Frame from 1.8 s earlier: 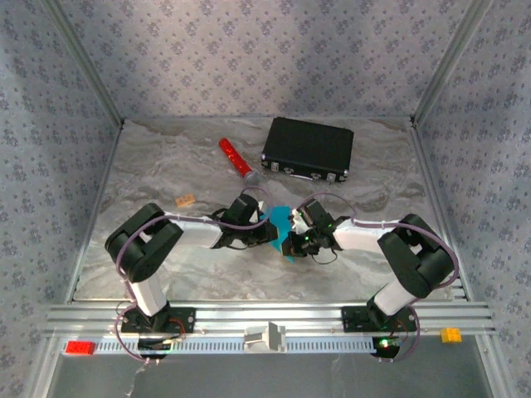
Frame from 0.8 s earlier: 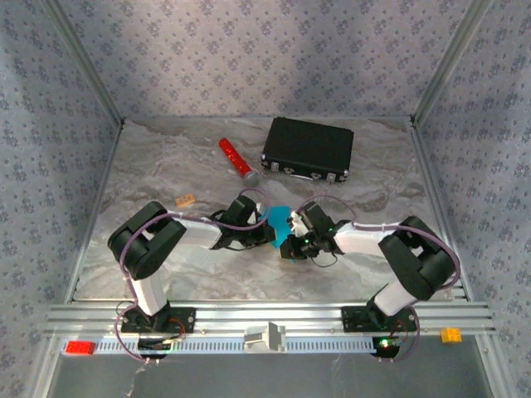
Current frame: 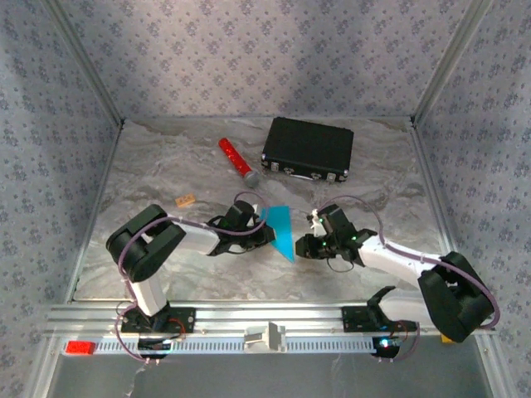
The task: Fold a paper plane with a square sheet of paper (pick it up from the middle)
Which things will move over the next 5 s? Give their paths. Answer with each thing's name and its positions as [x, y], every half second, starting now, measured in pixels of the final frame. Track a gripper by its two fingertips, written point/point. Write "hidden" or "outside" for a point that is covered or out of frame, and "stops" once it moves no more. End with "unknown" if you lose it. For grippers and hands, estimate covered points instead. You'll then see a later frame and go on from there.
robot's left gripper: [274, 238]/[275, 238] [266, 236]/[272, 233] [254, 233]/[261, 229] [259, 231]/[268, 226] [264, 228]/[271, 223] [264, 223]/[264, 223] stops
robot's right gripper: [296, 250]/[299, 250] [288, 243]/[296, 244] [287, 237]/[289, 238] [289, 235]/[290, 236] [289, 235]/[291, 236] [291, 232]/[297, 233] [297, 227]/[308, 228] [286, 247]/[297, 240] [282, 250]/[291, 241] [282, 247]/[289, 240] [282, 246]/[288, 240]

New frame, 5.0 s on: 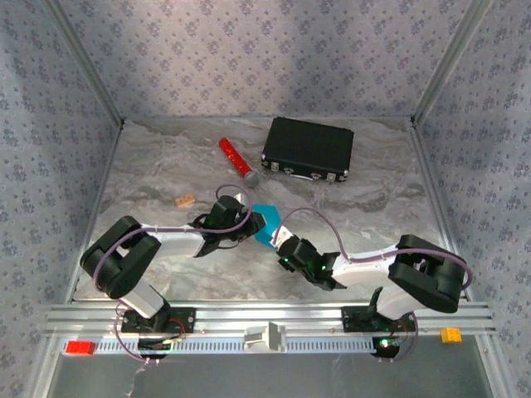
robot's left gripper: [263, 224]/[265, 222] [263, 223]/[265, 222] [262, 223]/[264, 222] [262, 223]/[264, 222] [262, 223]/[264, 222] [260, 223]/[262, 222] [260, 223]/[262, 222] [255, 222]/[264, 217] [248, 220]/[258, 214] [249, 220]/[256, 216] [252, 223]/[257, 219]
robot's right gripper: [282, 246]/[288, 240] [281, 246]/[287, 239] [281, 245]/[286, 240] [280, 245]/[285, 240] [281, 243]/[284, 240] [281, 242]/[285, 239] [282, 242]/[285, 239] [283, 240]/[283, 240] [282, 241]/[282, 241] [282, 239]/[282, 239] [277, 240]/[277, 240]

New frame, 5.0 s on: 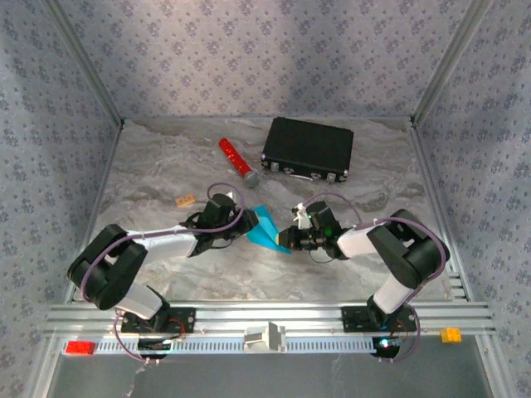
blue folded paper: [265, 229] [264, 228] [262, 227] [259, 226] [259, 226] [259, 226] [258, 226] stops
robot's left gripper: [252, 223]/[257, 219] [250, 223]/[262, 215] [250, 222]/[260, 215] [255, 222]/[256, 221] [257, 221]/[257, 221] [256, 221]/[257, 220] [255, 222]/[257, 220] [240, 217]/[253, 206] [237, 219]/[248, 211] [247, 217]/[251, 214] [253, 218]/[256, 215]
robot's right gripper: [276, 240]/[277, 240] [273, 242]/[275, 241] [271, 244]/[273, 242] [269, 244]/[274, 240] [268, 247]/[274, 240] [270, 244]/[273, 240] [272, 242]/[272, 241] [271, 242]/[271, 241] [269, 239]/[269, 239] [267, 236]/[267, 236] [266, 235]/[266, 235]

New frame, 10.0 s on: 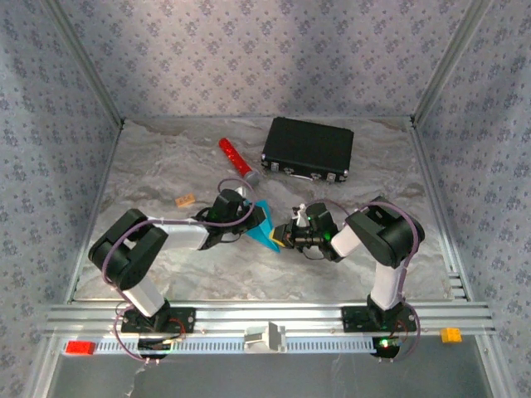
robot's right gripper: [270, 236]/[271, 236] [270, 236]/[271, 236] [270, 236]/[271, 236] [270, 236]/[271, 236] [270, 235]/[275, 237] [271, 239]/[275, 240] [275, 240]/[276, 240] [277, 243]/[278, 243] [278, 243]/[280, 244] [280, 244]/[282, 245] [277, 234]/[279, 235]

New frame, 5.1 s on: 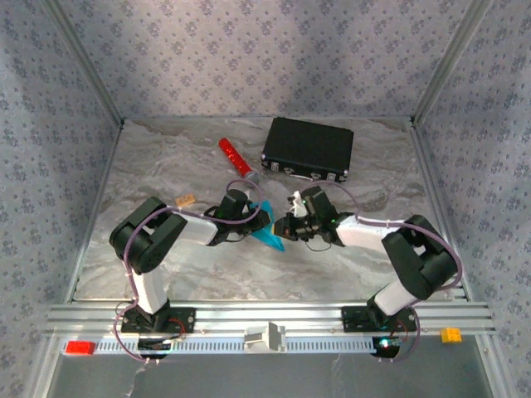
robot's left gripper: [267, 220]/[269, 219] [267, 220]/[269, 220] [268, 221]/[269, 220] [268, 221]/[270, 220] [268, 221]/[270, 220] [268, 221]/[270, 220] [268, 221]/[270, 220] [269, 220]/[271, 219] [268, 218]/[269, 217] [269, 223]/[270, 222] [258, 211]/[260, 211]
robot's right gripper: [272, 232]/[273, 232] [267, 240]/[267, 240] [273, 243]/[273, 243] [277, 246]/[278, 246] [284, 253]/[284, 254] [273, 235]/[273, 235] [267, 235]/[268, 235] [273, 239]/[273, 239] stops

